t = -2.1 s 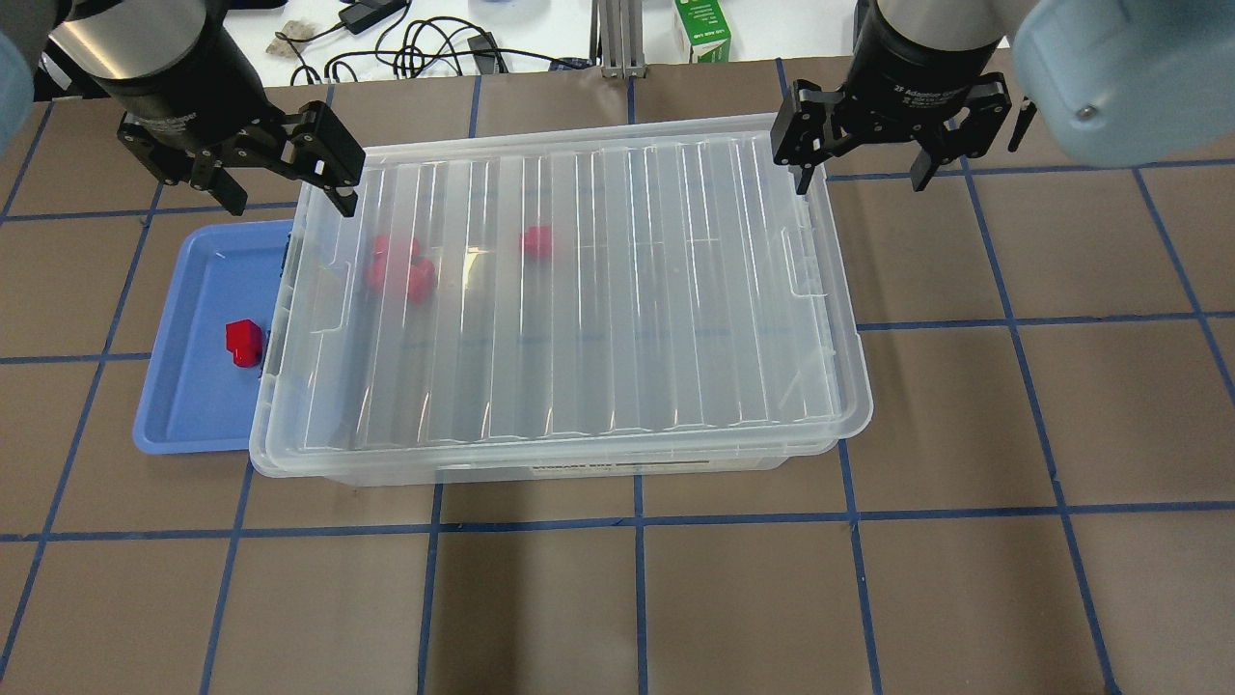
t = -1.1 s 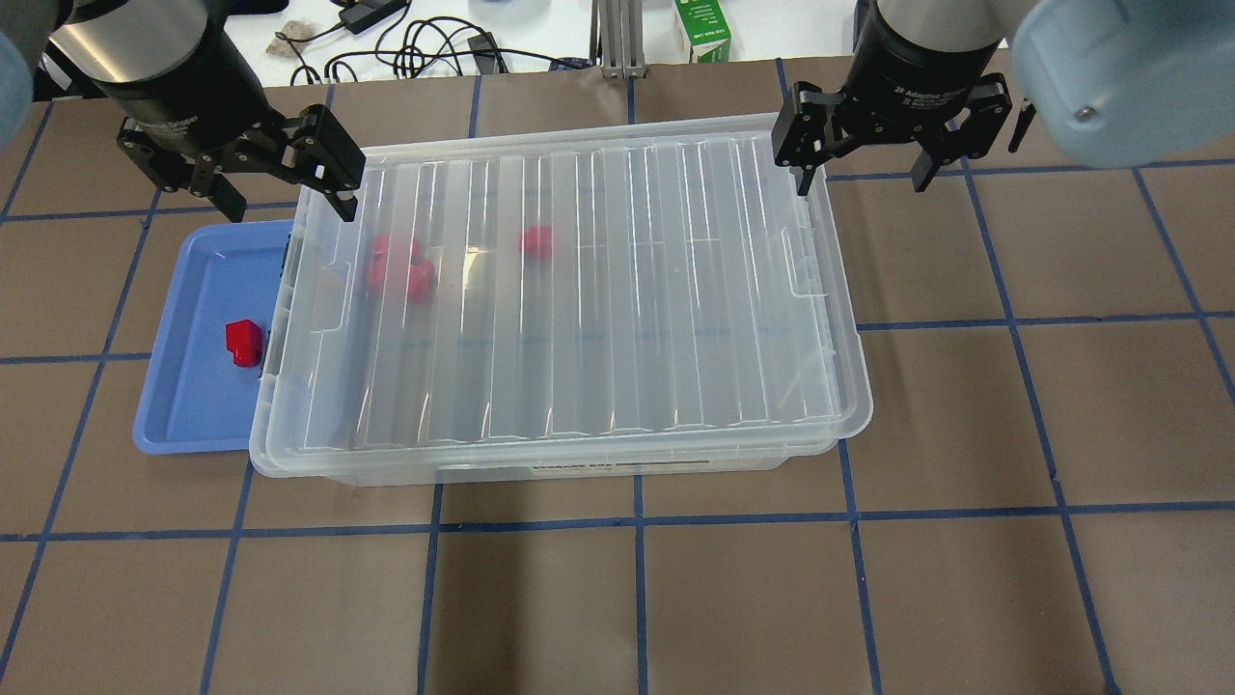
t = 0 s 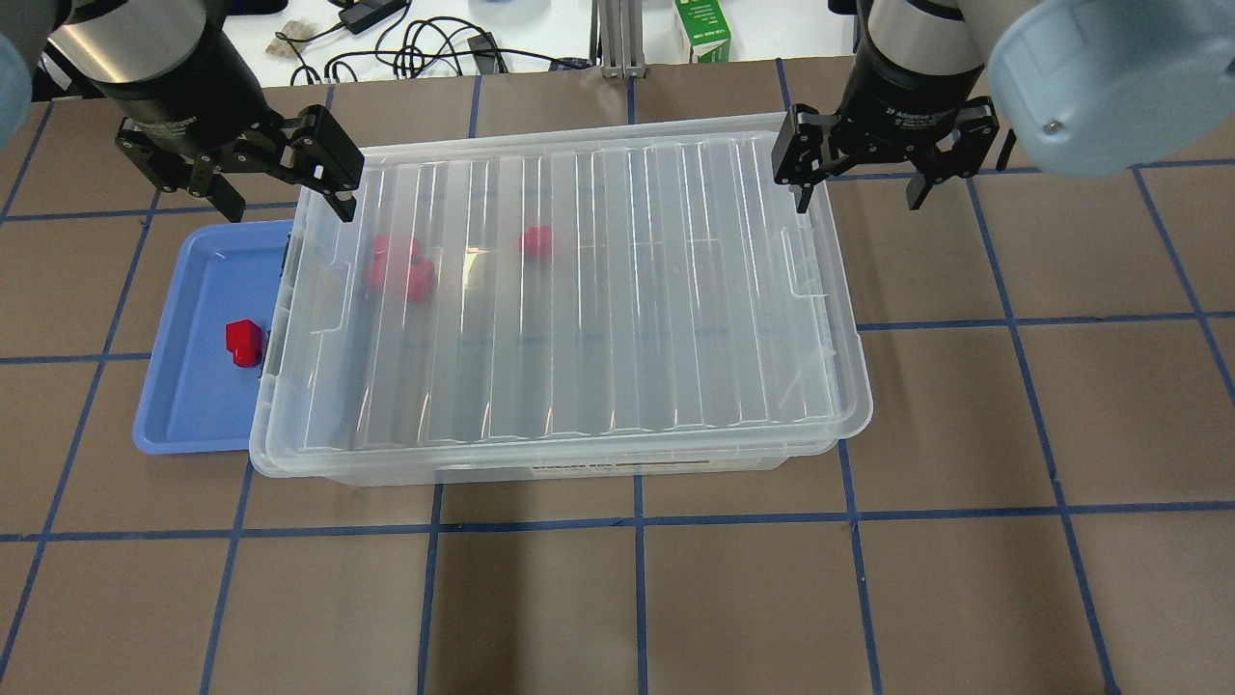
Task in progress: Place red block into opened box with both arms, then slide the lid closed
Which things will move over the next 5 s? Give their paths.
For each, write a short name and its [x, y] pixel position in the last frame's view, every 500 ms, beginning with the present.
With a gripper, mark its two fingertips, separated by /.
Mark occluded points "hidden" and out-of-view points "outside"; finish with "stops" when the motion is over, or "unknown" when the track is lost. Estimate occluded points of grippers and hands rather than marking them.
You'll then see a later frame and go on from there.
clear plastic lid: [560, 290] [560, 290] [574, 289] [591, 288] [629, 286] [685, 284] [740, 282] [751, 282] stops
red block: [243, 342] [243, 342] [243, 342] [243, 342] [243, 342] [243, 342] [243, 342] [234, 314] [224, 279] [234, 263] [296, 290]
robot's left gripper: [247, 214]/[349, 213] [228, 214]/[329, 215] [130, 243]/[216, 242] [106, 298]/[174, 301] [141, 313]/[203, 317] [180, 342]/[242, 334] [202, 351]/[261, 334] [222, 345]/[251, 337] [195, 311]/[220, 305] [239, 249]/[267, 245] [335, 280]/[363, 277]
robot's right gripper: [793, 213]/[887, 211] [774, 245]/[856, 243] [800, 241]/[882, 239] [838, 239]/[921, 235] [900, 240]/[986, 229] [978, 239]/[1067, 225] [1003, 240]/[1094, 229] [1002, 226]/[1094, 215] [963, 162]/[1065, 155] [883, 163]/[989, 156] [876, 170]/[982, 162]

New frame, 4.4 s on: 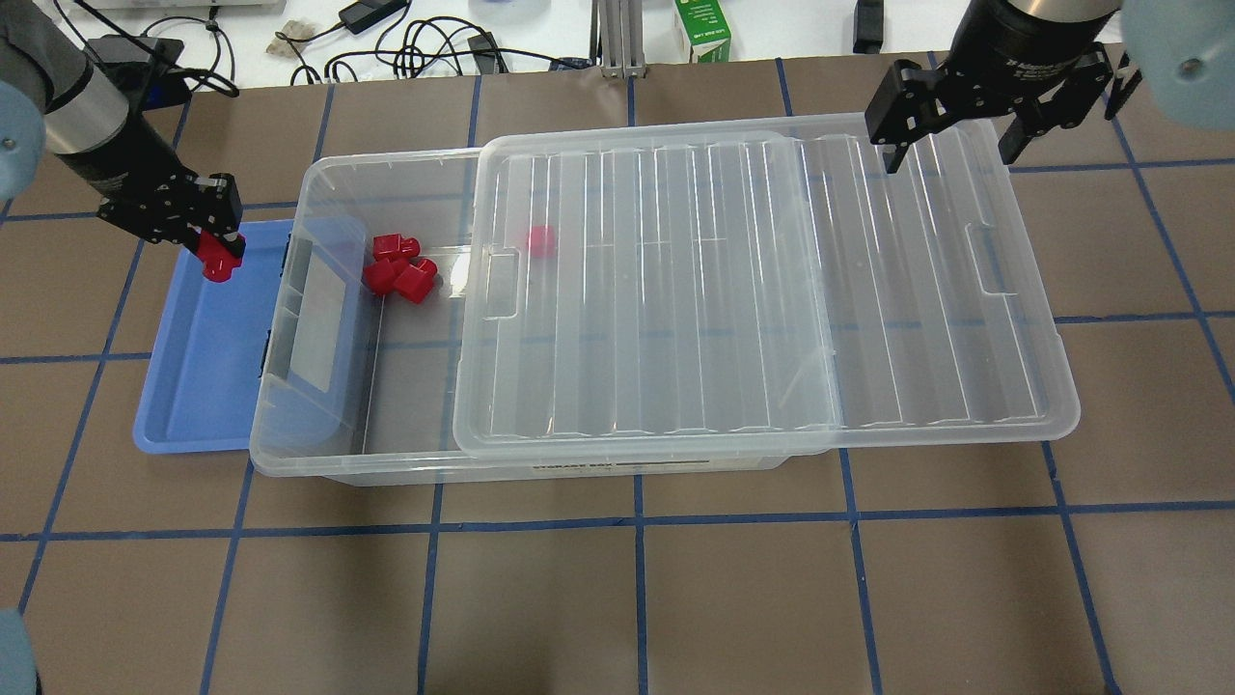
red block: [216, 255] [278, 282] [340, 310] [383, 343] [398, 363] [409, 373] stops
robot's left gripper: [210, 258]/[238, 253] [316, 267]/[345, 264] [359, 310]/[387, 308] [379, 346]/[406, 345] [388, 365]/[414, 364] [388, 369]/[418, 367] [344, 317]/[416, 313] [304, 252]/[390, 248] [273, 214]/[369, 213] [264, 216]/[363, 214] [254, 208]/[354, 206]

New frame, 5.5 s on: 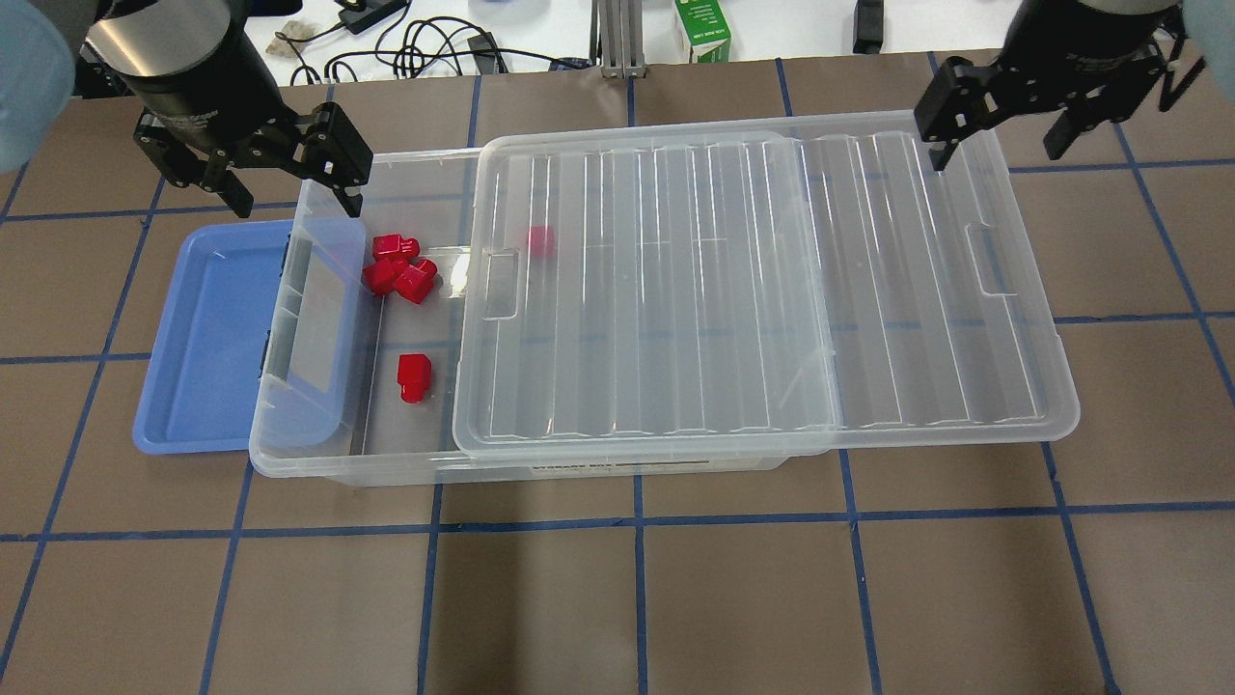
clear plastic lid: [751, 282] [751, 282] [751, 282] [751, 282] [705, 283] [614, 287] [582, 290] stops
robot's right gripper: [939, 159]/[1044, 149] [1070, 219]/[1166, 210] [1075, 264]/[1164, 256] [1053, 280]/[1139, 276] [996, 273]/[1077, 271] [898, 264]/[980, 264] [857, 256]/[939, 254] [860, 220]/[946, 214] [819, 172]/[919, 158] [807, 180]/[909, 166] [807, 183]/[909, 168]

